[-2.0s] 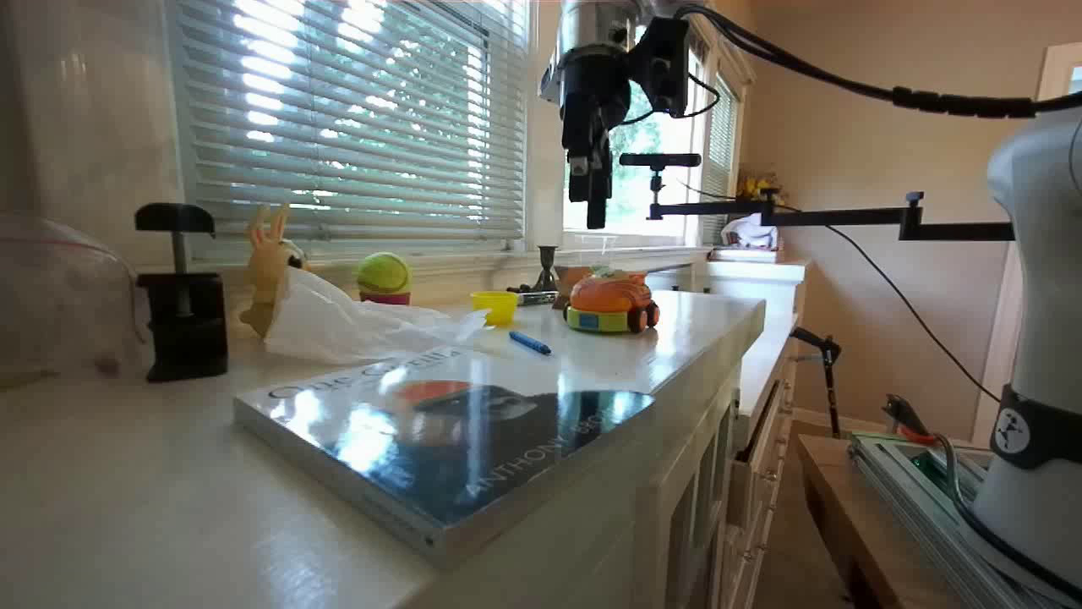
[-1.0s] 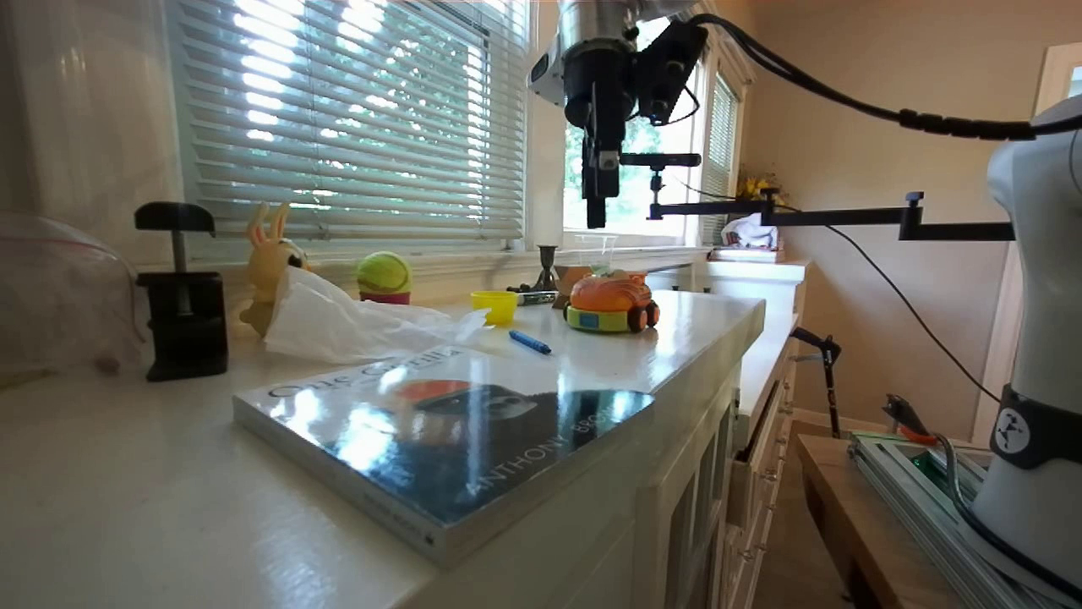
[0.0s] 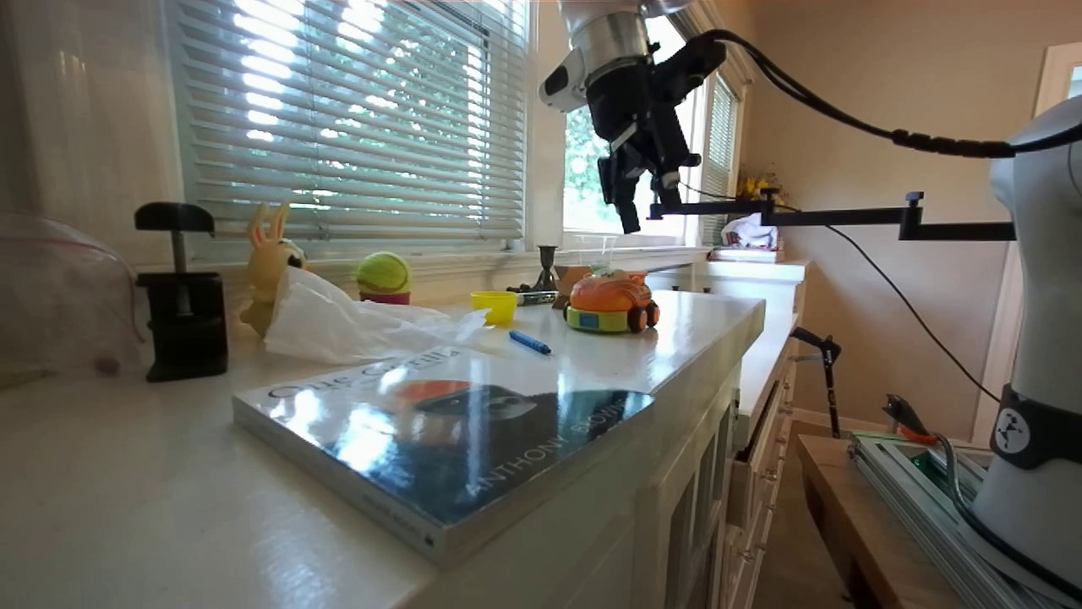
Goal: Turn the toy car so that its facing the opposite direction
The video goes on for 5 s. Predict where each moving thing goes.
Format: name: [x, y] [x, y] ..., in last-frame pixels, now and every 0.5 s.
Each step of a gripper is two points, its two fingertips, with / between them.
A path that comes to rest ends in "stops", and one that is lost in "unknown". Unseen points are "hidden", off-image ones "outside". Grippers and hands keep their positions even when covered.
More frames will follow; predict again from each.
gripper: [635, 231]/[672, 214] [614, 245]/[648, 237] [607, 252]/[643, 246] [607, 253]/[643, 247] [597, 257]/[654, 251] [578, 269]/[638, 274] [564, 266]/[623, 276] [578, 268]/[638, 272] [590, 269]/[650, 271] [584, 273]/[643, 279] [585, 280]/[644, 287]

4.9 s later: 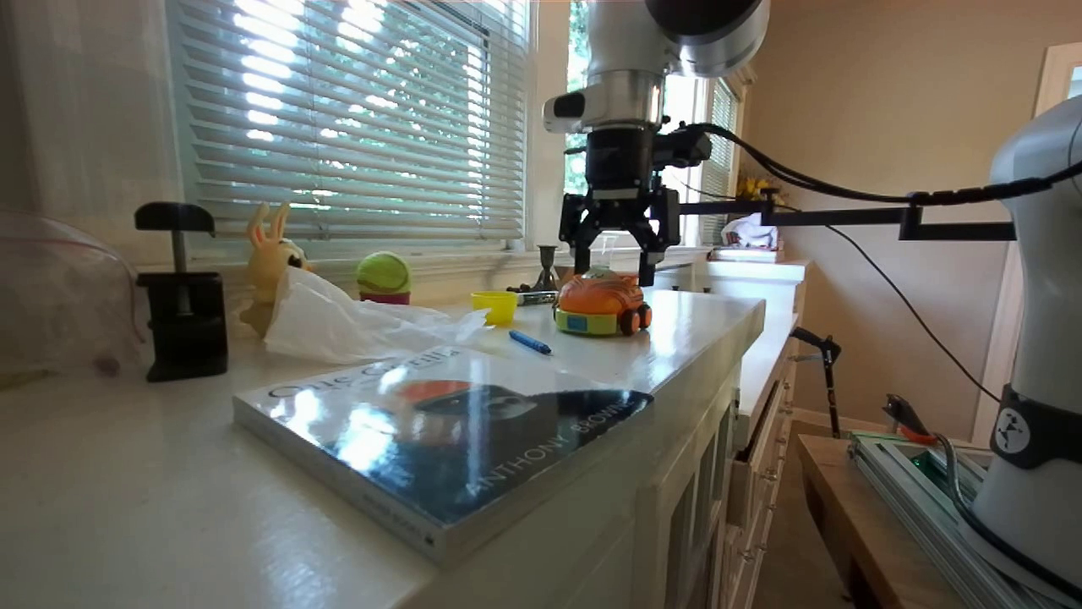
orange toy car: [602, 304] [602, 304] [601, 304] [596, 303] [588, 280] [587, 268] [587, 256] [580, 251] [564, 251] [549, 252] [543, 251]
gripper: [584, 279]/[643, 286] [586, 284]/[644, 291] [584, 289]/[642, 297] [589, 297]/[632, 303] [582, 278]/[623, 281] [585, 251]/[624, 248] [591, 248]/[631, 243] [573, 247]/[598, 248] [568, 251]/[569, 255] [571, 252]/[564, 256] [572, 249]/[541, 254]

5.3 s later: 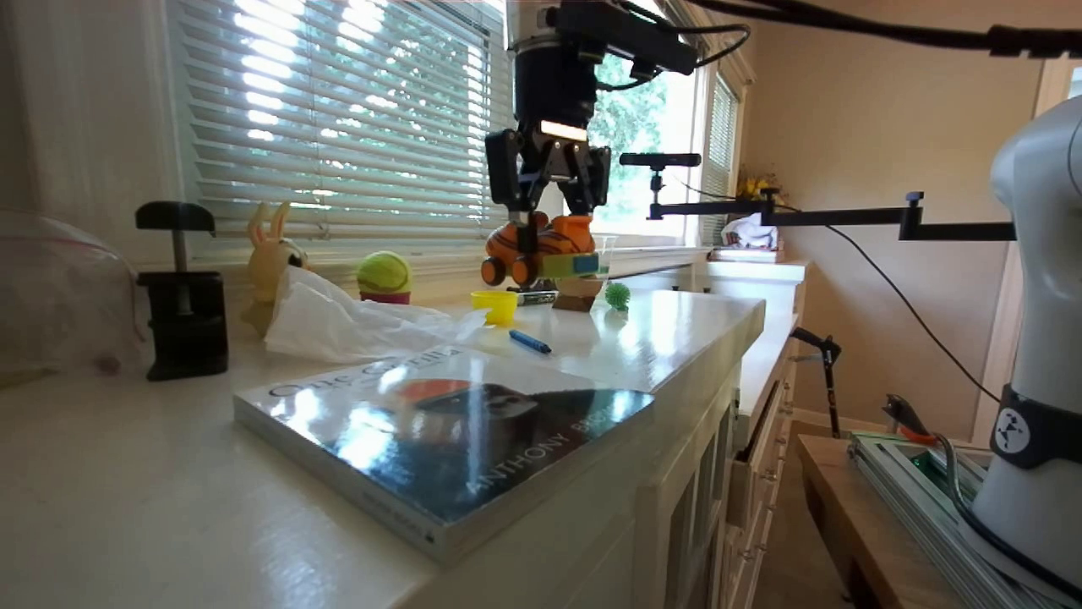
orange toy car: [541, 250] [542, 251] [542, 253] [551, 259] [561, 264] [568, 267] [583, 278] [587, 287] [590, 295] [593, 304] [593, 305]
gripper: [577, 250]/[532, 254] [579, 250]/[529, 254] [574, 255]/[515, 257] [580, 260]/[517, 260] [595, 264]/[533, 266] [596, 267]/[537, 268] [608, 279]/[551, 280] [619, 291]/[563, 292] [617, 302]/[564, 300] stops

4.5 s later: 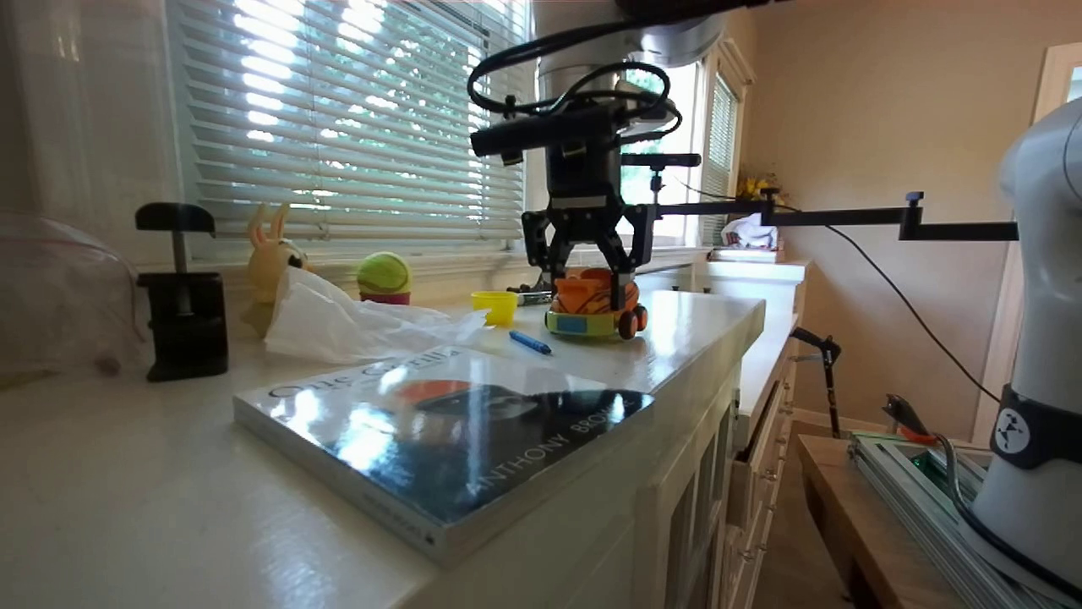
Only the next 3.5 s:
gripper: [616, 308]/[564, 305] [615, 308]/[562, 304] [617, 307]/[560, 303] [624, 298]/[553, 293] [607, 265]/[532, 259] [631, 209]/[540, 218] [685, 177]/[597, 204] [681, 173]/[607, 206]

